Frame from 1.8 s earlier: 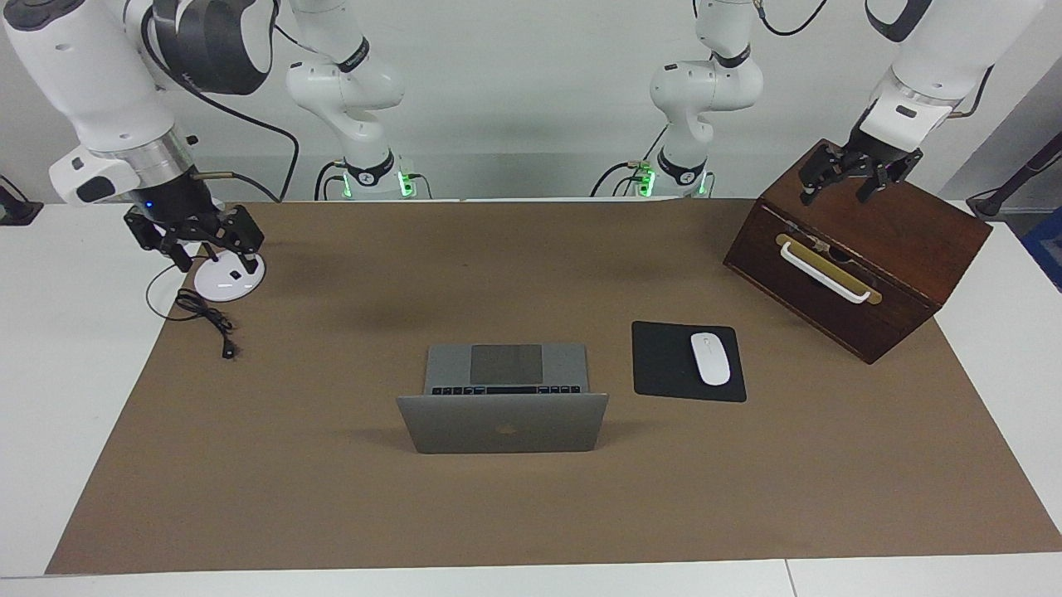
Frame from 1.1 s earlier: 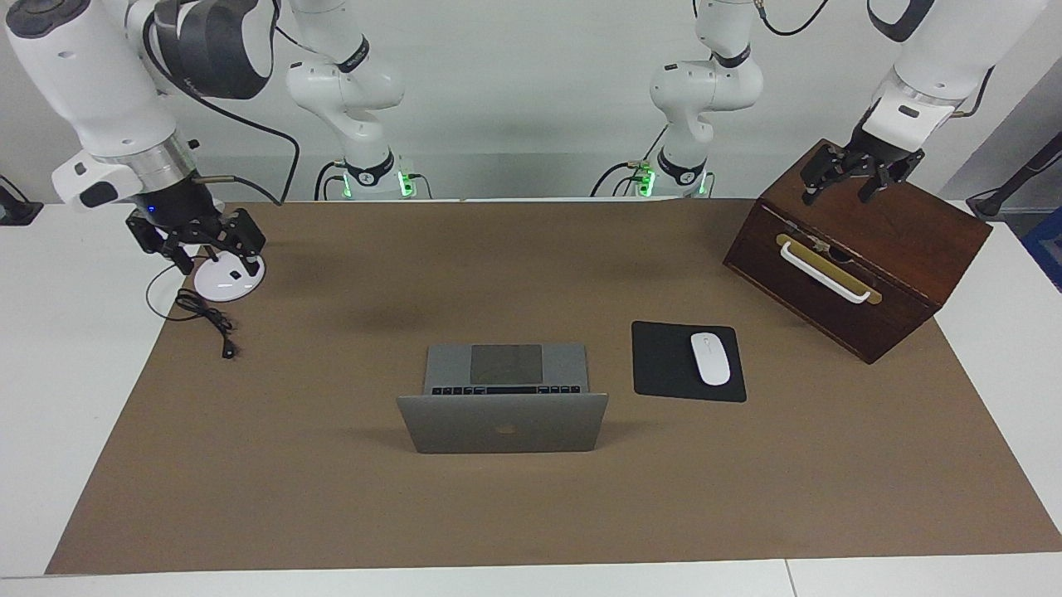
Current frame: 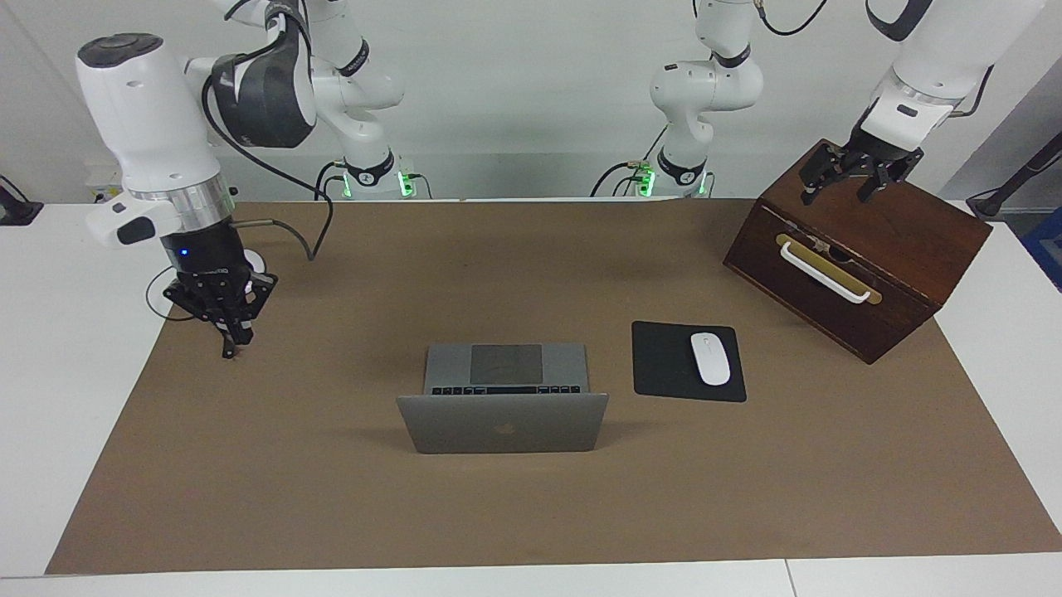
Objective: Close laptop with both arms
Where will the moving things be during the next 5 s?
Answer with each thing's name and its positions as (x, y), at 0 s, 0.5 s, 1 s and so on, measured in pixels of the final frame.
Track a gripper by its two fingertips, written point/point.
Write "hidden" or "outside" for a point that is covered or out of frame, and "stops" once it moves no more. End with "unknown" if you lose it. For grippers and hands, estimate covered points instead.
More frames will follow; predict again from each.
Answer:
robot's left gripper: (809, 200)/(861, 196) (809, 200)/(861, 196) (808, 200)/(860, 197) (812, 203)/(856, 199) (834, 214)/(834, 214) (825, 238)/(825, 238) (757, 284)/(757, 284) (667, 326)/(667, 326) (601, 327)/(601, 327) (570, 346)/(570, 347) (568, 353)/(569, 353)
robot's right gripper: (240, 341)/(247, 341) (279, 384)/(280, 384) (311, 403)/(311, 403) (347, 410)/(347, 410) (409, 418)/(409, 418) (455, 420)/(456, 420) (466, 415)/(467, 415) (472, 417)/(473, 417) (491, 416)/(491, 416) (490, 417)/(491, 417) (486, 428)/(487, 428)

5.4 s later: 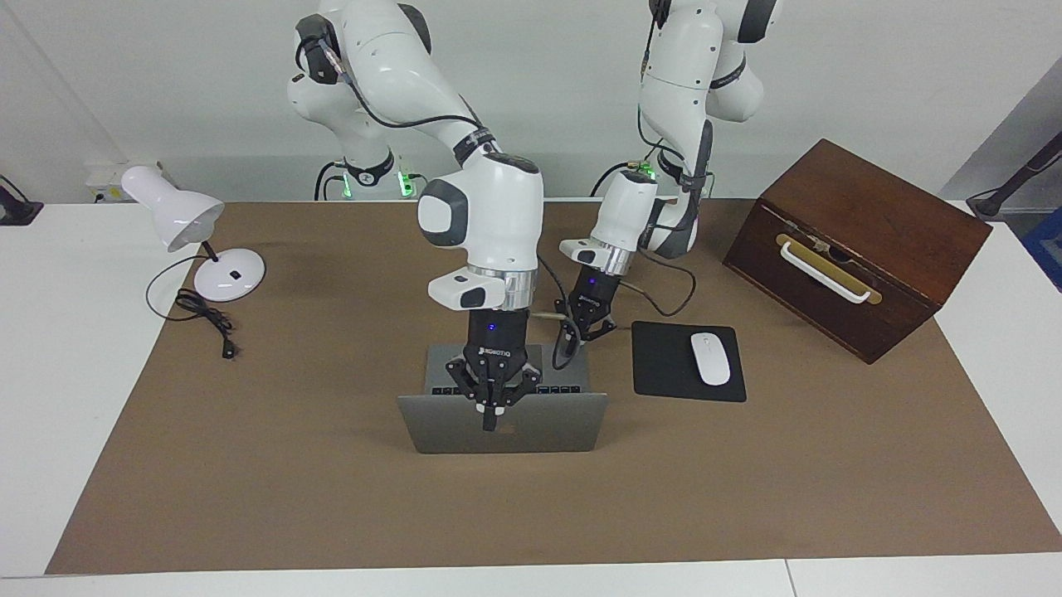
robot's right gripper: (488, 429)/(489, 429) (503, 415)/(503, 415) (512, 393)/(513, 393) (502, 381)/(502, 381) (502, 376)/(503, 376) (506, 381)/(506, 381) (504, 377)/(505, 377) (505, 377)/(505, 377) (496, 364)/(496, 364) (476, 350)/(476, 350) (427, 345)/(427, 345)

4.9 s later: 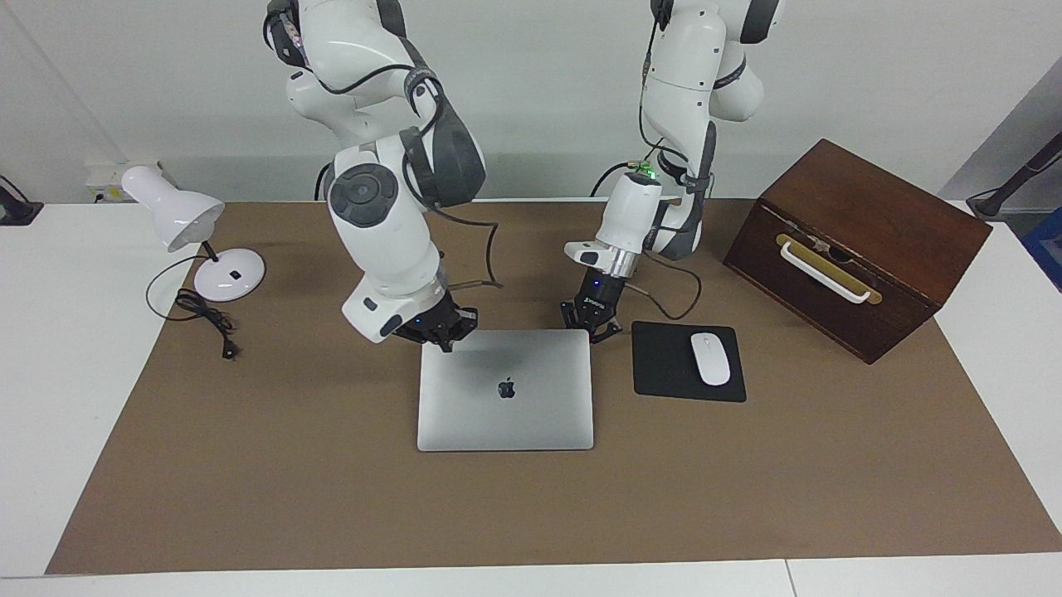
robot's left gripper: (577, 358)/(577, 358) (579, 359)/(580, 359) (605, 341)/(605, 341) (638, 305)/(638, 305) (707, 287)/(708, 287) (751, 272)/(784, 277) (788, 258)/(841, 261) (812, 221)/(866, 224) (795, 230)/(847, 232) (786, 221)/(836, 222) (797, 220)/(849, 220)
robot's right gripper: (447, 348)/(447, 348) (365, 324)/(366, 324) (281, 306)/(321, 300) (166, 269)/(249, 258) (171, 269)/(248, 259) (204, 232)/(272, 230) (197, 232)/(265, 231) (189, 232)/(256, 231) stops

